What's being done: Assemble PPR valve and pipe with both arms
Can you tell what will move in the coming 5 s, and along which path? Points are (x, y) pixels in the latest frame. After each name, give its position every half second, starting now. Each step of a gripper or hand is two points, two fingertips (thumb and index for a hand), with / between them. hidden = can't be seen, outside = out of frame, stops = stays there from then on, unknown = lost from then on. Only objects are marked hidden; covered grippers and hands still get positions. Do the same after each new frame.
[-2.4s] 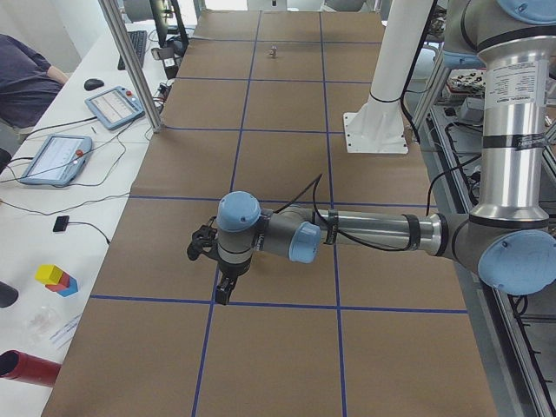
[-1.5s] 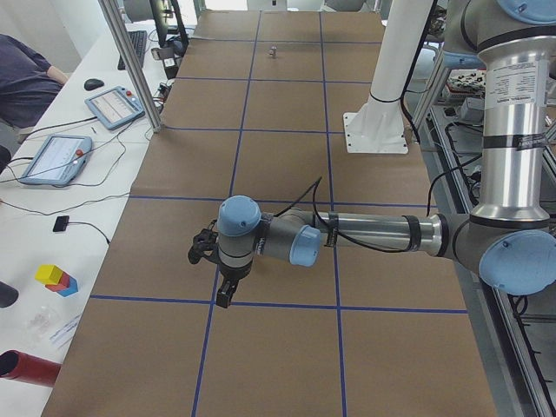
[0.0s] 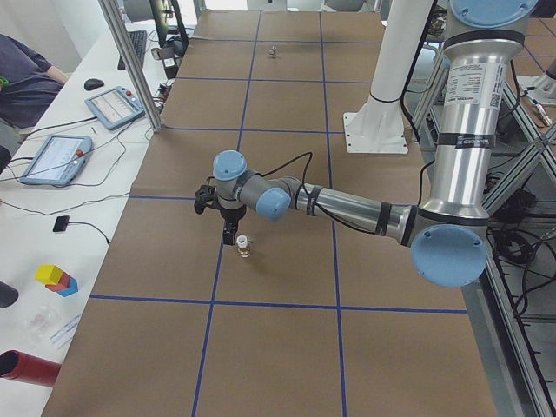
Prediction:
white and brass PPR valve: (244, 247) (244, 247) (244, 243) (243, 237) (243, 231) (241, 192) (239, 135) (245, 120) (252, 120) (258, 121) (260, 122)
robot's left gripper: (231, 244)/(237, 220) (236, 245)/(242, 223) (237, 253)/(243, 231) (238, 252)/(243, 234) (239, 245)/(242, 234) (227, 189)/(230, 180) (231, 130)/(232, 123) (241, 117)/(242, 110) (249, 120)/(250, 114) (255, 121)/(256, 115) (256, 122)/(257, 116)

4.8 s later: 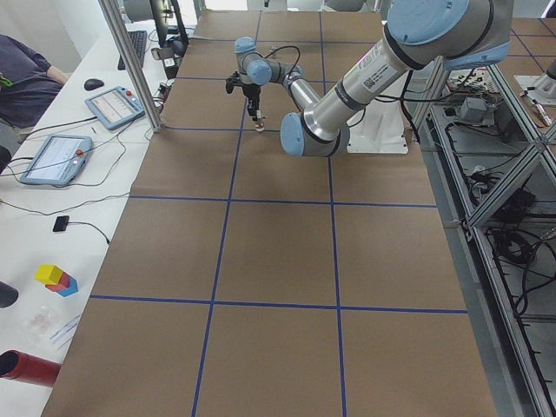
green-handled rod tool: (4, 82) (4, 82) (4, 82) (4, 81) (4, 81) (4, 81) (4, 81) (6, 83) (11, 87) stops
robot's left gripper: (255, 121)/(257, 115) (256, 124)/(258, 118) (255, 124)/(259, 113) (252, 122)/(256, 109) (233, 120)/(237, 106) (225, 133)/(230, 118) stops
robot's right gripper: (266, 9)/(267, 4) (265, 9)/(267, 4) (265, 9)/(267, 4) (265, 10)/(266, 5) (267, 14)/(267, 7) (265, 34)/(264, 26) (267, 46)/(266, 38) (272, 53)/(270, 45) (274, 56)/(272, 48) (274, 56)/(272, 50) (274, 56)/(272, 53)

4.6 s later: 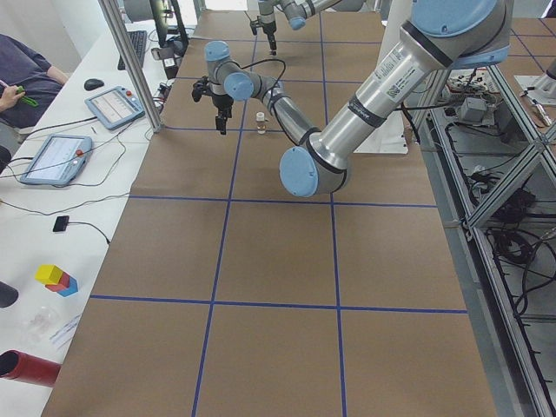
small metal pipe fitting: (273, 52) (272, 51) (269, 55) (260, 69) (251, 83) (252, 94) (258, 104) stops
green-handled rod tool: (17, 93) (14, 88) (14, 75) (19, 48) (24, 21) (26, 11) (25, 10) (24, 9) stops
hand on the left: (19, 88)/(24, 94) (19, 89)/(25, 96) (21, 94)/(27, 102) (25, 107)/(30, 113) (30, 119)/(34, 125) (31, 124)/(35, 129) stops
hand on the right: outside outside (30, 56)/(26, 52) (28, 40)/(27, 34) (27, 25)/(28, 17) (25, 17)/(28, 9) stops
robot's left gripper: (223, 135)/(229, 119) (224, 134)/(229, 119) (223, 137)/(228, 121) (204, 161)/(214, 145) (191, 191)/(206, 173) (191, 199)/(206, 181) stops
robot's right gripper: (274, 56)/(272, 50) (273, 56)/(272, 53) (267, 50)/(266, 47) (246, 46)/(246, 44) (246, 75)/(246, 72) (254, 103)/(254, 99) (257, 107)/(257, 103) stops

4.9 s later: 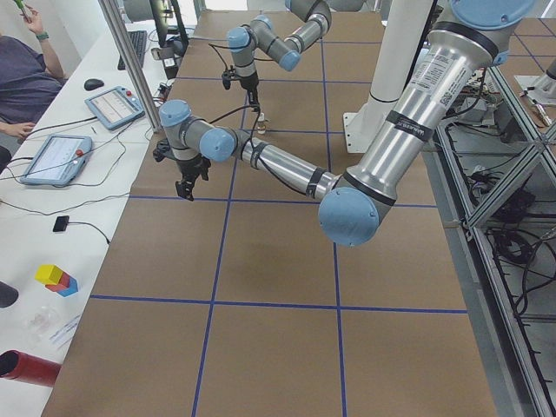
green-handled rod tool: (21, 7) (22, 7) (22, 8) (23, 8) (23, 9) (23, 9) (23, 10) (22, 10) (21, 10) (21, 15) (22, 29)
hand on the left: (31, 124)/(35, 129) (31, 124)/(35, 129) (31, 124)/(35, 129) (31, 124)/(35, 129) (31, 124)/(35, 129) (31, 124)/(35, 129) (31, 124)/(35, 129) (31, 124)/(35, 129) (31, 124)/(35, 129) (32, 120)/(36, 125) (34, 106)/(39, 111)
hand on the right: (23, 16)/(25, 7) (23, 17)/(26, 8) (23, 18)/(27, 10) (23, 19)/(27, 11) (23, 20)/(27, 11) (23, 21)/(28, 12) (22, 21)/(27, 13) (21, 21)/(27, 13) (21, 21)/(26, 14) (20, 26)/(25, 20) (21, 42)/(23, 41)
robot's left gripper: (191, 200)/(205, 181) (191, 200)/(205, 182) (191, 200)/(205, 181) (191, 200)/(205, 181) (191, 200)/(205, 181) (191, 200)/(205, 181) (191, 200)/(205, 181) (191, 200)/(205, 182) (191, 200)/(205, 182) (190, 200)/(205, 182) (187, 211)/(203, 192)
robot's right gripper: (256, 111)/(256, 107) (256, 111)/(256, 107) (257, 112)/(257, 108) (258, 112)/(258, 109) (259, 112)/(259, 108) (259, 112)/(259, 108) (259, 112)/(259, 109) (259, 113)/(259, 109) (260, 115)/(259, 105) (256, 112)/(256, 99) (245, 68)/(246, 57)

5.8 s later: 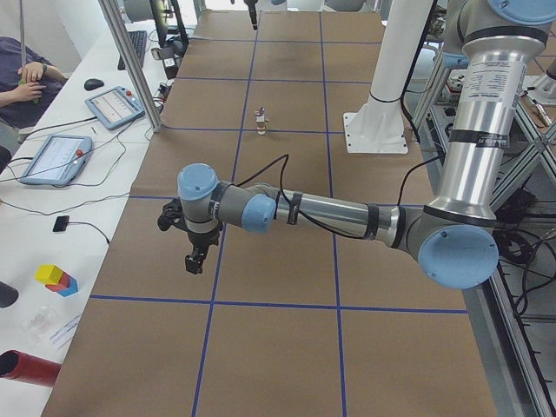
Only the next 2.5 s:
green-handled rod tool: (24, 54) (23, 58) (21, 62) (17, 62) (15, 58) (13, 56)
hand on the left: (36, 83)/(45, 88) (31, 74)/(43, 79) (25, 65)/(40, 71) (16, 60)/(31, 66) (17, 62)/(29, 67) (18, 63)/(28, 69)
hand on the right: (23, 70)/(21, 76) (26, 63)/(27, 69) (28, 57)/(32, 62) (30, 62)/(33, 66) (33, 64)/(37, 69) (36, 66)/(40, 71)
robot's left gripper: (199, 271)/(215, 246) (218, 303)/(230, 274) (227, 329)/(238, 299) (223, 308)/(234, 278) (229, 290)/(239, 260) (229, 289)/(239, 260)
robot's right gripper: (255, 31)/(253, 22) (260, 20)/(261, 12) (272, 14)/(272, 7) (284, 12)/(284, 6) stops

